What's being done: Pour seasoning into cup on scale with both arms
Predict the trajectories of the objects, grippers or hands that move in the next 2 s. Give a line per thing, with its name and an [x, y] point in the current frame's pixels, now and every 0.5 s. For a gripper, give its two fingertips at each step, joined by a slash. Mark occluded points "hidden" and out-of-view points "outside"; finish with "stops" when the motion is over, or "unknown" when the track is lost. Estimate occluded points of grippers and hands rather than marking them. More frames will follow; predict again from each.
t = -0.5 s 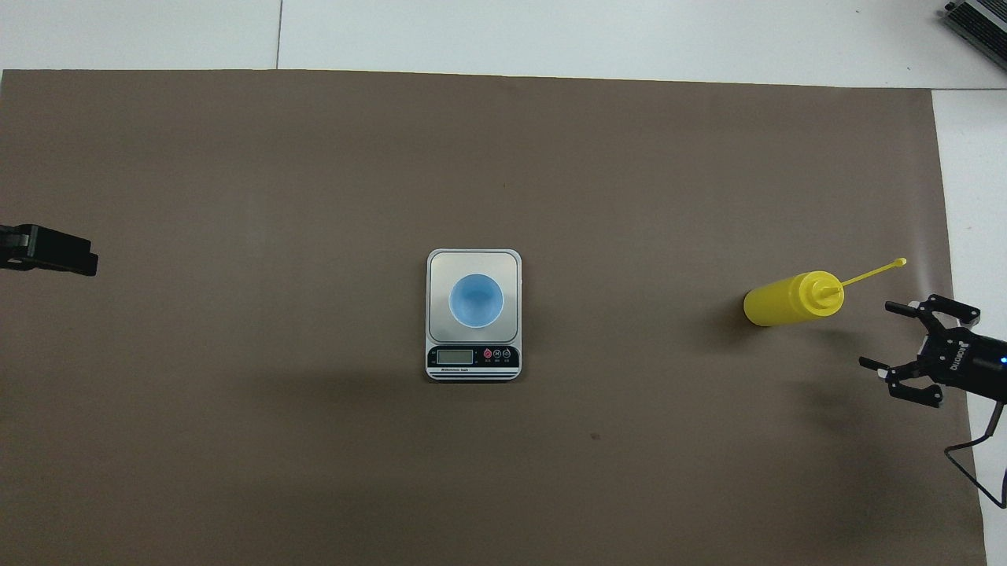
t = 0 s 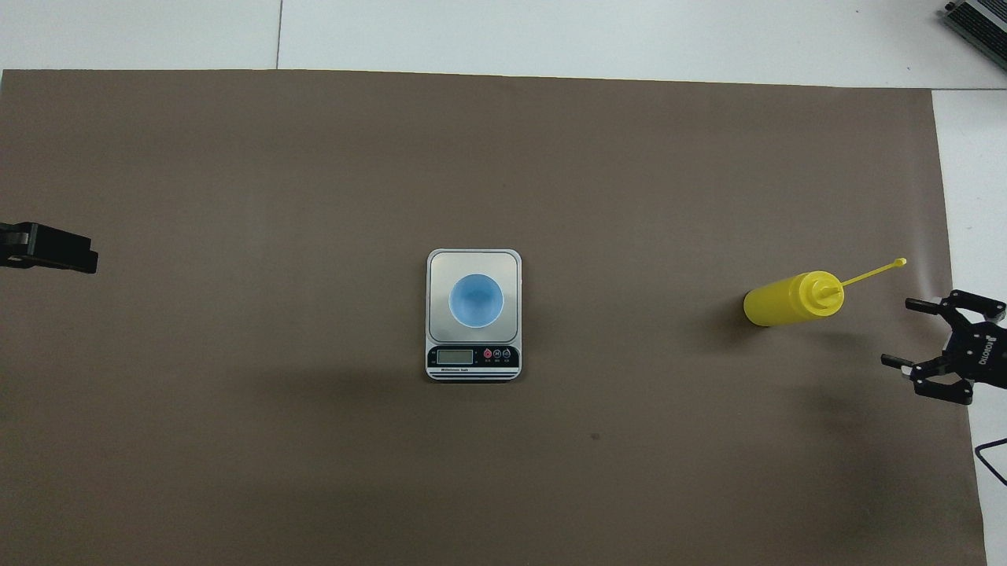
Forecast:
robot's right gripper: [931, 301]/[910, 350] [984, 290]/[953, 329] [993, 281]/[936, 294] [991, 277]/[898, 279] [972, 261]/[879, 258]

